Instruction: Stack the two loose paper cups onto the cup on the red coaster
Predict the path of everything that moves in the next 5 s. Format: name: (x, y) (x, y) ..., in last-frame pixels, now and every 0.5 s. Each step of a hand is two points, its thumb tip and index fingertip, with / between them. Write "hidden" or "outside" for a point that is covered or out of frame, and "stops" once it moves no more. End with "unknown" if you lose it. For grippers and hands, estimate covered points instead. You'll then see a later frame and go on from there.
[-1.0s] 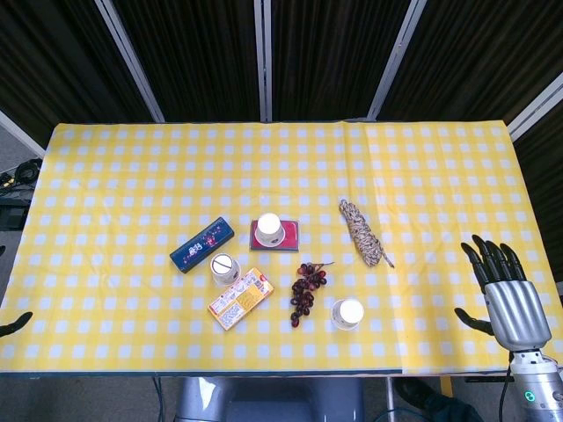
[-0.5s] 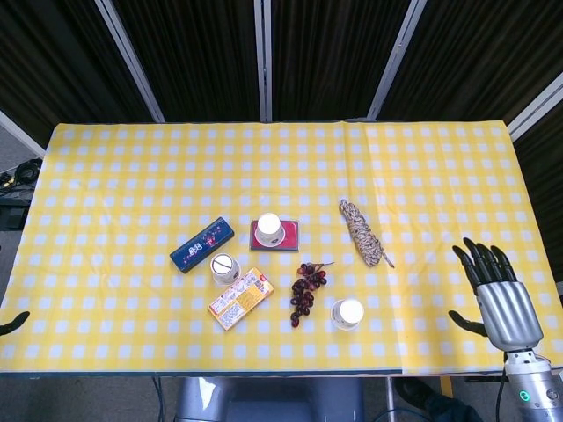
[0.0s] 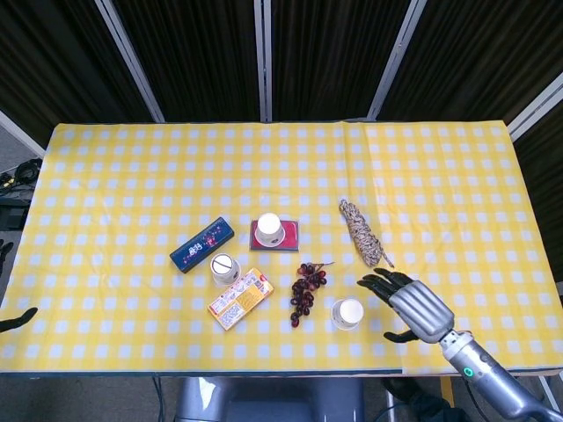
plain white paper cup: (347, 314) (347, 314) (349, 308) (335, 256) (295, 220) (280, 220) (270, 218) (268, 229) stops
left robot hand: (37, 309)/(13, 243) (38, 309)/(14, 242) (39, 308)/(15, 242) (40, 306)/(16, 240) (37, 303)/(13, 237) (35, 302)/(8, 237) (34, 302)/(6, 236) (34, 302)/(7, 236) (40, 300)/(17, 234) (89, 285)/(87, 223) (166, 273)/(187, 231)
right robot hand: (384, 334)/(357, 282) (361, 334)/(336, 297) (356, 320)/(340, 295) (342, 268)/(332, 241) (301, 230)/(290, 205) (285, 231)/(274, 206) (274, 228)/(262, 201) (284, 239)/(259, 187) (320, 244)/(295, 187) (401, 276)/(384, 218) (418, 295)/(412, 234)

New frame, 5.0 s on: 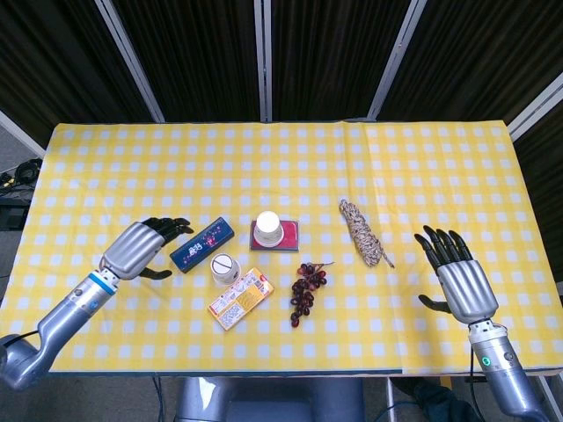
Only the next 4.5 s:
white paper cup with black line: (225, 268) (225, 268) (225, 268) (225, 268) (231, 237) (256, 211) (262, 216) (269, 219) (268, 226) (268, 226)
left robot hand: (172, 273)/(194, 231) (201, 277)/(223, 237) (223, 283)/(250, 251) (228, 277)/(235, 261) (235, 247)/(238, 230) (260, 221)/(263, 203) (265, 226)/(272, 206) (272, 229)/(289, 199) (263, 230)/(290, 173) (161, 215)/(163, 152)
right robot hand: (419, 296)/(414, 235) (427, 292)/(425, 229) (428, 292)/(428, 229) (430, 290)/(432, 226) (432, 288)/(435, 224) (436, 286)/(441, 221) (440, 284)/(447, 219) stops

